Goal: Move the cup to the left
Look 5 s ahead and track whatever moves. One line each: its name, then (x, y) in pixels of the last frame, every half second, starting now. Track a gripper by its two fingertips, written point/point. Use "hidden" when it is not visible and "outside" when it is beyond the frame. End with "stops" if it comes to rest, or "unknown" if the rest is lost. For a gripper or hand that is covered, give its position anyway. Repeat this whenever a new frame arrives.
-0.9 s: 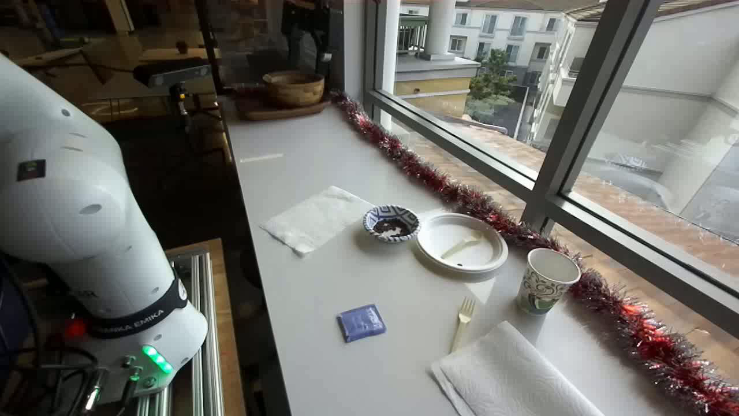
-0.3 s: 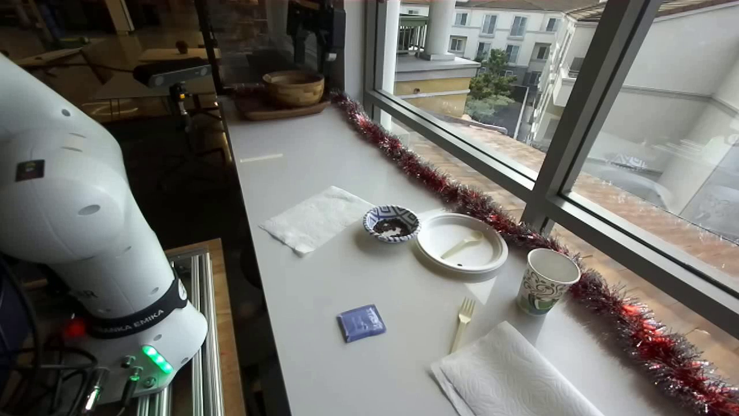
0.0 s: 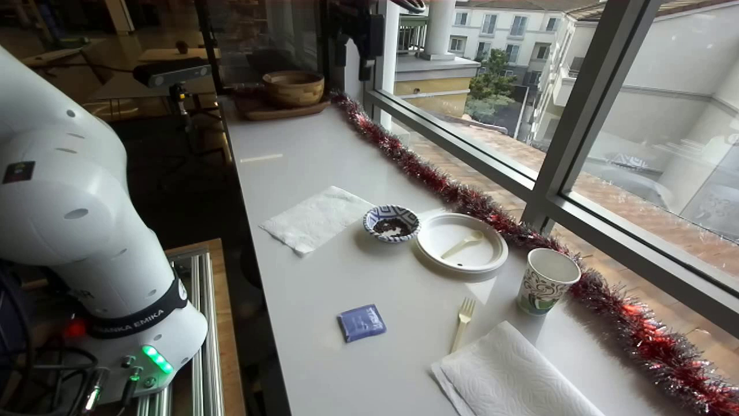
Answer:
patterned paper cup: (546, 281) (546, 281) (546, 281) (546, 281) (546, 281) (546, 281) (546, 281) (546, 281) (545, 280) (539, 267) (519, 199)
gripper: (364, 80)/(342, 67) (444, 146)/(429, 123) (510, 215)/(502, 183) (539, 236)/(531, 204) (539, 263)/(533, 231) (540, 271)/(534, 239) (555, 254)/(542, 223) (552, 258)/(537, 229) (542, 262)/(534, 248) (535, 256)/(533, 254) (526, 186)/(525, 185)

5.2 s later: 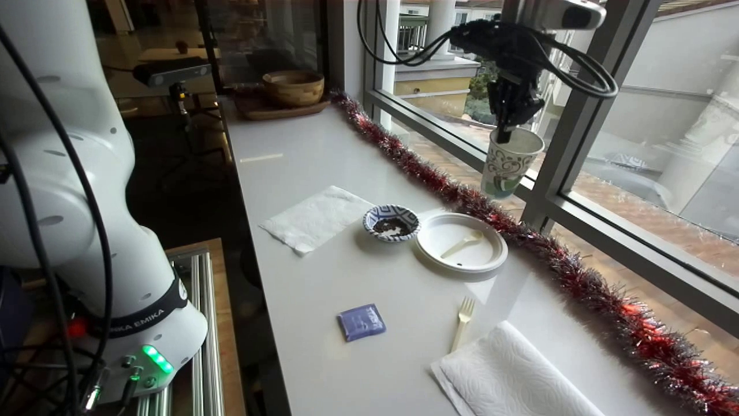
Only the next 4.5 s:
patterned paper cup: (509, 163) (430, 101) (404, 92) (393, 107) (382, 133) (383, 149) (384, 163) stops
gripper: (504, 145)/(504, 144) (424, 84)/(423, 84) (390, 76)/(389, 76) (378, 89)/(377, 89) (373, 122)/(372, 122) (375, 138)/(374, 138) (377, 153)/(376, 152) (379, 138)/(367, 136) (385, 93)/(362, 87) (369, 85)/(345, 76)

